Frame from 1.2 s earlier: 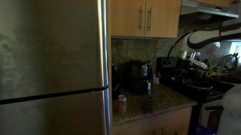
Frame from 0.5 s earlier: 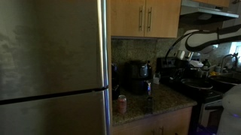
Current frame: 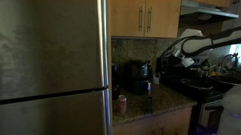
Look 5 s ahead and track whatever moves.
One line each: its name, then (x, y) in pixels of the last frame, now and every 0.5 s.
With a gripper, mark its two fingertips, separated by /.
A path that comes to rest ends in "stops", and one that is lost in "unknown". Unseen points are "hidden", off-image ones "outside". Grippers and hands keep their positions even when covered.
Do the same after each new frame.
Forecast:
gripper: (167, 72)/(162, 75) (163, 72)/(159, 75) (162, 74)/(157, 77) (160, 80)/(155, 83) (152, 76)/(146, 78) (151, 75)/(145, 77) (149, 77)/(143, 78) (146, 76)/(140, 77) (147, 77)/(141, 78) (145, 76)/(139, 77) (143, 74)/(136, 75)

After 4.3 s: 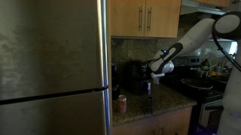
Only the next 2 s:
gripper: (147, 77)/(140, 78) (143, 74)/(136, 75) (143, 74)/(136, 75) (145, 73)/(138, 74) (147, 68)/(140, 69)

